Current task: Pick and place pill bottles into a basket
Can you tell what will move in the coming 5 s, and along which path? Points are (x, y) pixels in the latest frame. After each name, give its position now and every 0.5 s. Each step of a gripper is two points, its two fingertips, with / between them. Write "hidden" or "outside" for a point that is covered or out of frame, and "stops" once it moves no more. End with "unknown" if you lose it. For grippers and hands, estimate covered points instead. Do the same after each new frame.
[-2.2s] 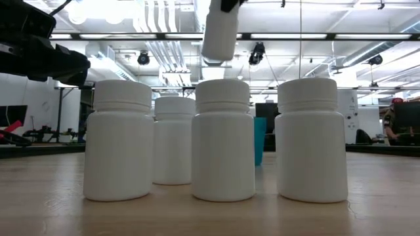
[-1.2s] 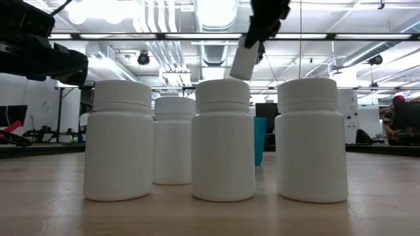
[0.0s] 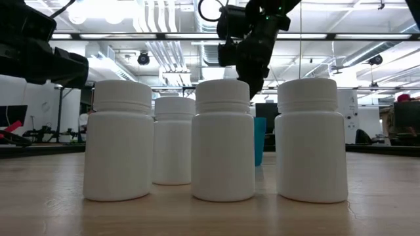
robot's right gripper: (239, 106)/(239, 109) (236, 113)/(237, 116) (235, 113)/(235, 116) (237, 116)/(237, 118) (236, 115)/(236, 118) (235, 113)/(236, 116) (235, 118)/(236, 121) (228, 130)/(229, 132) (232, 132)/(233, 134) (230, 130)/(232, 133) (231, 103)/(233, 108)

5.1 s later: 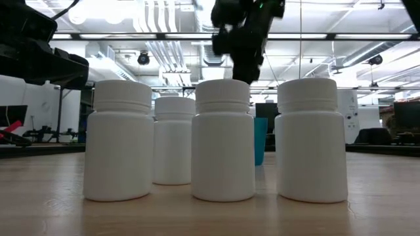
robot's left gripper: (83, 75)/(83, 75) (81, 73)/(81, 73) (76, 72)/(76, 72) (76, 72)/(76, 72) (77, 69)/(77, 69) (78, 68)/(78, 68) (68, 42)/(68, 42) (59, 28)/(59, 28) (75, 23)/(75, 23) (78, 23)/(78, 23) (78, 25)/(78, 25)
robot's right gripper: (234, 91)/(235, 96) (243, 35)/(239, 47) (269, 57)/(260, 69) (286, 70)/(278, 75) (287, 32)/(287, 32) (309, 9)/(309, 9) (333, 24)/(333, 24) (326, 45)/(326, 45) (314, 64)/(314, 65) (310, 54)/(310, 54) (320, 43)/(320, 43)

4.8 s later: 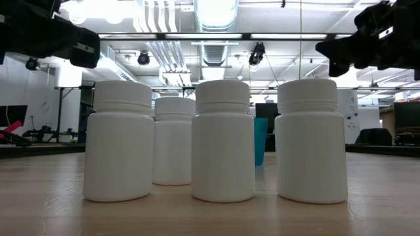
robot's left gripper: (78, 25)/(78, 25) (85, 10)/(85, 10) outside outside outside (180, 7)/outside (185, 44)/(148, 14) (194, 74)/(163, 60) (197, 81)/(162, 65) (203, 78)/(163, 60) (200, 104)/(161, 95)
robot's right gripper: (315, 46)/(315, 46) (324, 48)/(324, 48) (324, 51)/(324, 51) (324, 51)/(324, 51) (325, 57)/(325, 57) (325, 57)/(325, 57) (325, 58)/(325, 58) (325, 61)/(325, 61) stops

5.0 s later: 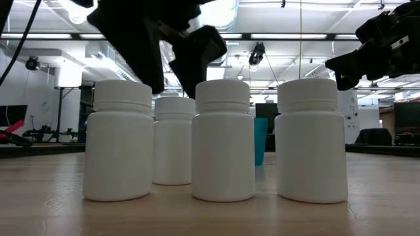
white pill bottle: (175, 141) (175, 141) (175, 141) (181, 141) (186, 141) (186, 140) (186, 140) (193, 81) (213, 63) (209, 84) hidden
robot's left gripper: (200, 104)/(161, 95) (198, 113)/(158, 106) (193, 115)/(160, 108) (201, 108)/(177, 102) (208, 115)/(173, 107) (210, 121)/(175, 114) (205, 122)/(185, 119) (208, 67)/(190, 60) (216, 48)/(209, 47) (213, 72)/(207, 70) (210, 97)/(205, 96)
robot's right gripper: (325, 64)/(325, 64) (325, 64)/(325, 64) (325, 64)/(325, 64) (325, 64)/(325, 64) (326, 67)/(326, 67) (326, 67)/(326, 67) (326, 67)/(326, 67) (326, 68)/(326, 68) (327, 71)/(327, 71) (327, 75)/(327, 75) (327, 75)/(327, 75)

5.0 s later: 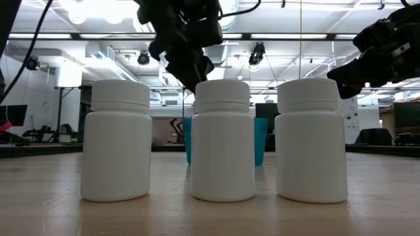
robot's left gripper: (210, 97)/(205, 96) (212, 115)/(207, 114) (210, 127)/(206, 127) (210, 130)/(206, 130) (210, 130)/(205, 130) (211, 130)/(205, 129) (208, 126)/(201, 125) (212, 103)/(205, 100) (213, 52)/(205, 44) (201, 37)/(196, 30) (174, 24)/(169, 17)

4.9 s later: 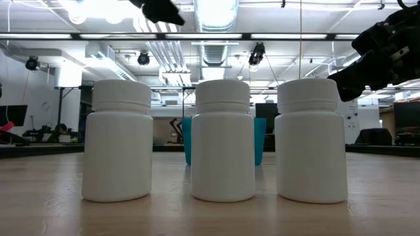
robot's left gripper: (183, 20)/(178, 12) (150, 33)/(143, 25) (135, 48)/(124, 40) (125, 58)/(115, 51) (115, 62)/(102, 54) (108, 69)/(95, 62) (107, 66)/(93, 59) (107, 68)/(93, 62) (106, 73)/(93, 67) (99, 71)/(98, 70) (99, 71)/(98, 71)
robot's right gripper: (327, 79)/(327, 80) (327, 80)/(327, 80) (327, 80)/(327, 80) (327, 80)/(327, 80) (327, 80)/(327, 80) (327, 80)/(327, 80) (321, 63)/(321, 63) (308, 21)/(308, 21) outside outside outside

